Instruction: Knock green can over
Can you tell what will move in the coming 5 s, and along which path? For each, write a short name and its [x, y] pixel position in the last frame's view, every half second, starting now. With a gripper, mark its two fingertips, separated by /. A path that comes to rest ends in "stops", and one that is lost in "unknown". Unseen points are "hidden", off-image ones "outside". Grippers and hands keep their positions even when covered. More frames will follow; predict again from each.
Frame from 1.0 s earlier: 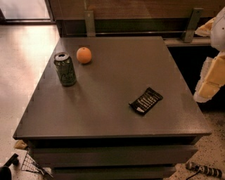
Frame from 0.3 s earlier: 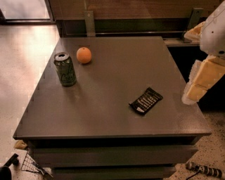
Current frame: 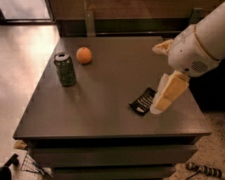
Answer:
robot gripper: [154, 111]/[154, 49] [133, 115]/[137, 58] [114, 106]/[125, 52] [109, 104]/[122, 51] [95, 95]/[112, 47] [77, 88]/[100, 45] [66, 88]/[89, 48] [58, 87]/[81, 52] [55, 85]/[75, 56] [56, 77]/[66, 62] [56, 77]/[64, 63]

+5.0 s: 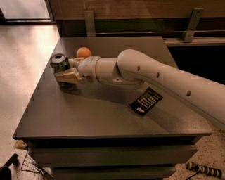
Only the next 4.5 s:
green soda can: [62, 71] [61, 70] [55, 62] [53, 54] [63, 52] [71, 62] [75, 74] [74, 82] [74, 85] [74, 85]
robot gripper: [56, 77]/[64, 63] [54, 76]/[62, 63] [49, 69]/[57, 55] [48, 62]/[55, 47] [59, 59]/[64, 46] [67, 69]/[71, 57] [71, 82]/[74, 69] [72, 90]/[74, 76] [72, 94]/[74, 80] [72, 94]/[74, 80]

